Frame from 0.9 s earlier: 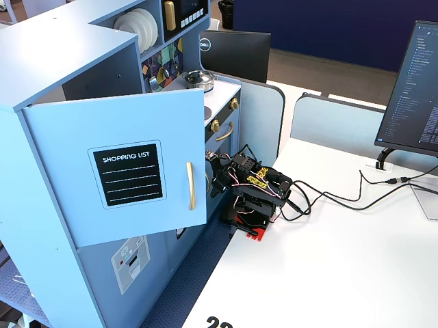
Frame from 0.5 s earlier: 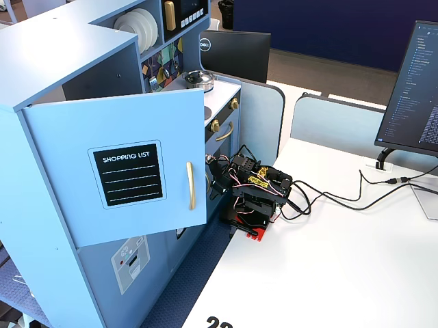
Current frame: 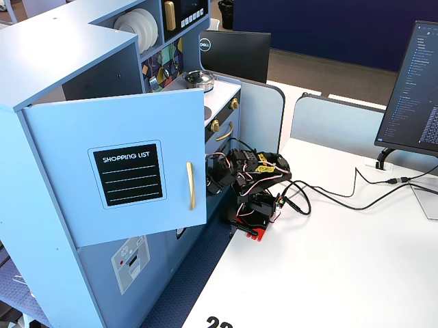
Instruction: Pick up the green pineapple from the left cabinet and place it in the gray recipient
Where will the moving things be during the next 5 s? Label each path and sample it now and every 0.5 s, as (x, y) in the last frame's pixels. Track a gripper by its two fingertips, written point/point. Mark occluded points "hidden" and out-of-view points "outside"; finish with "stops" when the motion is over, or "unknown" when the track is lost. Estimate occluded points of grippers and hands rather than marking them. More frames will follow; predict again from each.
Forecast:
black robot gripper: (192, 197)/(190, 194) (180, 180)/(179, 177) (170, 176)/(169, 169) (159, 175)/(159, 164) (150, 175)/(151, 161) (143, 173)/(145, 159) (137, 173)/(139, 159) (132, 173)/(134, 162) (132, 170)/(133, 162) (181, 148)/(181, 141) (198, 109)/(201, 103)

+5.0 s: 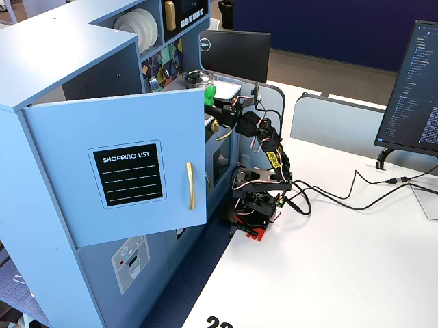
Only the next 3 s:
black robot gripper: (198, 109)/(201, 103) (183, 114)/(188, 106) (169, 118)/(175, 109) (161, 119)/(169, 109) (177, 120)/(184, 110) (197, 156)/(198, 150) (206, 189)/(205, 186)

